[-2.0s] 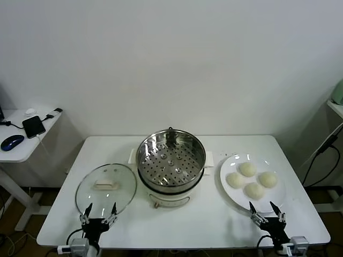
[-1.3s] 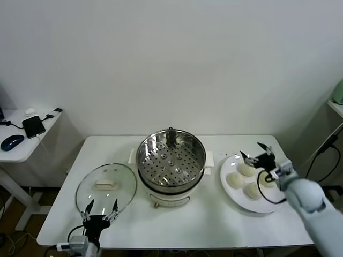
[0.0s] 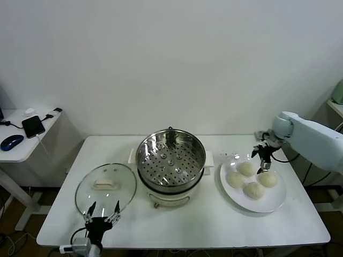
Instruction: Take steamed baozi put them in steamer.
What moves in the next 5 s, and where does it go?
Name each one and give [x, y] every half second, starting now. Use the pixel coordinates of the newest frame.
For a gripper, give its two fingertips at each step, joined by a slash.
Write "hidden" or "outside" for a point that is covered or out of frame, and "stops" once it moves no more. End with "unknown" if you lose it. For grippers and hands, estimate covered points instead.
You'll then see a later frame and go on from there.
white baozi: [247, 169] [247, 169] [246, 166] [220, 136] [184, 142] [174, 146] stops
robot's right gripper: [252, 159]/[256, 175] [247, 162]/[251, 177] [244, 154]/[248, 165] [195, 118]/[205, 128] [170, 142]/[184, 146] [167, 146]/[181, 148] [164, 141]/[182, 145] [195, 128]/[215, 138] [236, 145]/[249, 163] [244, 164]/[250, 182] [238, 170]/[241, 187]

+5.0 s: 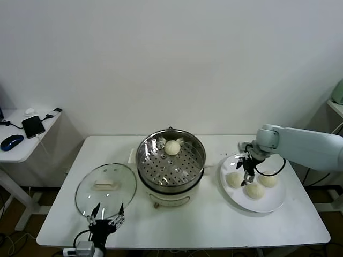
white baozi: [235, 180] [235, 180] [235, 164] [204, 161] [172, 158] [153, 160] stops
white baozi: [255, 191] [255, 191] [255, 191] [255, 191] [255, 191] [255, 191] [255, 191] [255, 191] [254, 190] [254, 190] [245, 182]
robot's right gripper: [238, 170]/[241, 187] [236, 172]/[238, 185] [234, 147]/[238, 160] [187, 124]/[189, 139] [156, 145]/[158, 160] [154, 151]/[155, 167] [167, 140]/[171, 158] [240, 142]/[247, 161] [259, 175]/[265, 195] [256, 182]/[261, 201] [253, 183]/[257, 198]

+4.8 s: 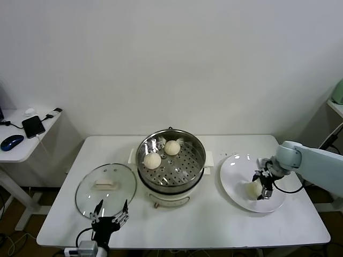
white baozi: [254, 190] [232, 170] [211, 149] [188, 150] [172, 172] [168, 176] stops
white baozi: hidden hidden hidden [268, 179] [268, 179] [268, 179] [268, 179] [268, 179] [268, 179] [268, 179] [258, 163]
robot's right gripper: [254, 182]/[259, 200] [253, 179]/[257, 193] [220, 130]/[229, 144] [174, 153]/[189, 160] [161, 175]/[177, 178] [164, 161]/[185, 167] [230, 130]/[246, 144] [269, 161]/[278, 179] [270, 171]/[277, 188] [268, 171]/[274, 188] [264, 163]/[268, 175]

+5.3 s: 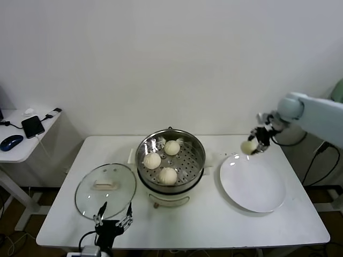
white baozi: [249, 147] [201, 135] [197, 144] [192, 153] [188, 163] stops
robot's left gripper: [107, 202]/[130, 202] [108, 199]/[132, 199] [107, 198]/[131, 198] [107, 197]/[131, 197] [108, 195]/[132, 195] [109, 191]/[132, 191] [106, 183]/[129, 186] [91, 180]/[115, 184] [88, 178]/[102, 187] [97, 180]/[103, 190] [99, 173]/[103, 183]
robot's right gripper: [243, 137]/[247, 149] [199, 132]/[203, 146] [190, 152]/[194, 165] [187, 153]/[192, 171] [187, 136]/[190, 155] [207, 95]/[196, 111] [234, 112]/[217, 122] [265, 168]/[246, 170] [271, 184]/[251, 184] [272, 186]/[252, 185] [273, 189]/[252, 188]

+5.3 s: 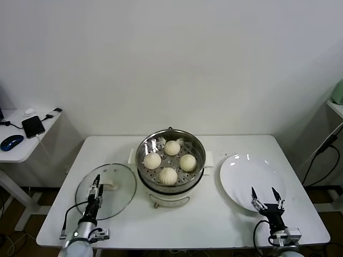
glass lid with white handle: [106, 192] [105, 192] [102, 184] [95, 164] [122, 154] [159, 155] [169, 157] stops
robot's left gripper: [99, 175]/[103, 184] [100, 179]/[101, 182] [95, 174]/[96, 175] [82, 150]/[83, 152] [114, 135]/[115, 137] [151, 137]/[152, 139] [171, 139]/[171, 140] [167, 139]/[167, 141] [165, 141]/[165, 143] [165, 142]/[166, 145] [164, 140]/[169, 153]
robot's right gripper: [271, 189]/[251, 189] [270, 189]/[250, 188] [271, 187]/[251, 187] [277, 187]/[256, 186] [278, 189]/[257, 189] [279, 192]/[258, 192] [282, 193]/[260, 192] [282, 194]/[261, 193] [282, 195]/[260, 193] [281, 195]/[259, 193] [277, 192]/[255, 192]

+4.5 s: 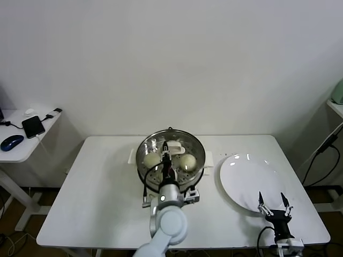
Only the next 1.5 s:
robot's left gripper: [165, 142]/[166, 145] [164, 140]/[169, 153] [110, 139]/[130, 151] [96, 162]/[119, 165]
robot's right gripper: [281, 195]/[259, 193] [277, 192]/[255, 192] [276, 190]/[254, 190] [275, 187]/[253, 187]

